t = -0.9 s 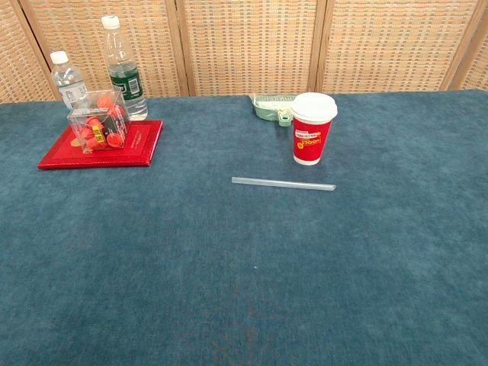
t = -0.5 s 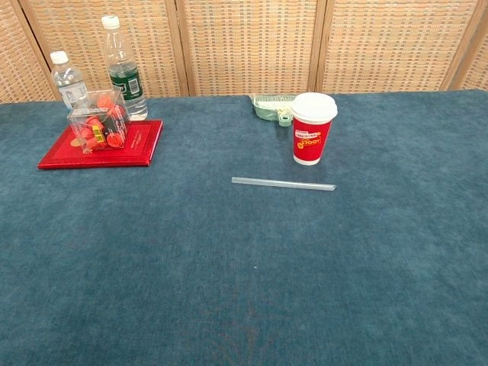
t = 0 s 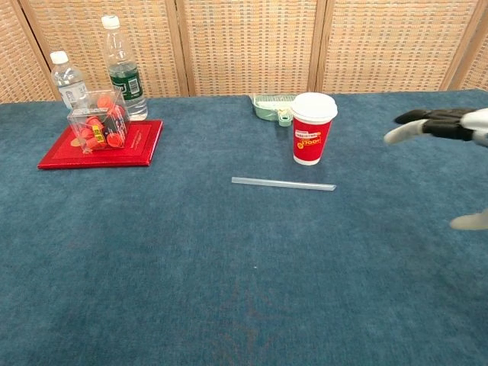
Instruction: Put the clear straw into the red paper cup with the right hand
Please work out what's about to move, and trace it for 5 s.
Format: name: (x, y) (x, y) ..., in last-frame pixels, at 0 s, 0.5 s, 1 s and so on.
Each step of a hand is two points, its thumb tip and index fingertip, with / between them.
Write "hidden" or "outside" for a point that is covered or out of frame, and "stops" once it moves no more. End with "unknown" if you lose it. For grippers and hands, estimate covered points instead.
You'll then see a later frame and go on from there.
clear straw: (284, 184) (284, 184) (284, 184) (284, 184) (283, 184) (282, 184) (281, 183) (256, 167) (216, 93) (274, 5) (294, 22)
right robot hand: (451, 223)/(386, 140) (327, 201)/(288, 144) (284, 196)/(270, 165) (266, 187)/(264, 170) (255, 184)/(255, 172) (253, 190)/(253, 179) (254, 190)/(252, 179) (231, 171)/(229, 160) (177, 109)/(176, 101) outside outside

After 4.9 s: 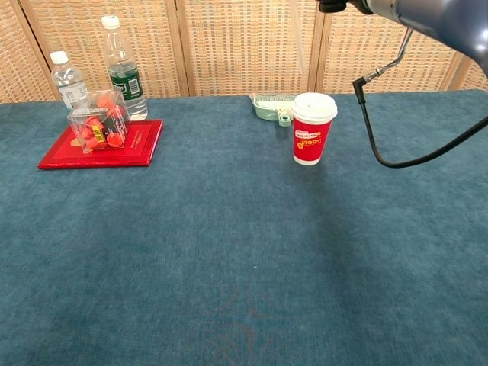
clear straw: (295, 18) (292, 39) (292, 44) (291, 50) (291, 53) (291, 55) (293, 63) (297, 78) (303, 94) (307, 109) (308, 117)
right robot hand: outside (281, 2)/(281, 0) (279, 13)/(281, 8) (280, 24)/(281, 16) (278, 27)/(278, 20) (276, 32)/(277, 25) (279, 41)/(280, 34) (284, 56)/(285, 48) (291, 73)/(291, 66) (292, 89)/(295, 78) (293, 89)/(300, 75)

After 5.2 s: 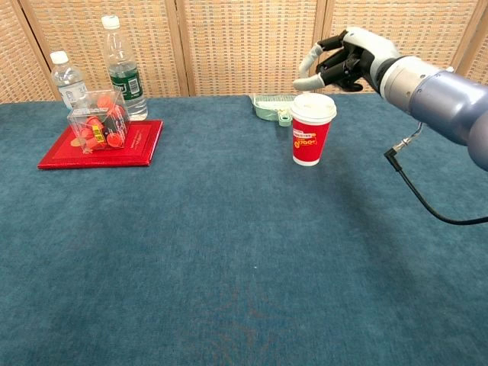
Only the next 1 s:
right robot hand: (295, 85)/(302, 72) (374, 63)/(361, 3) outside

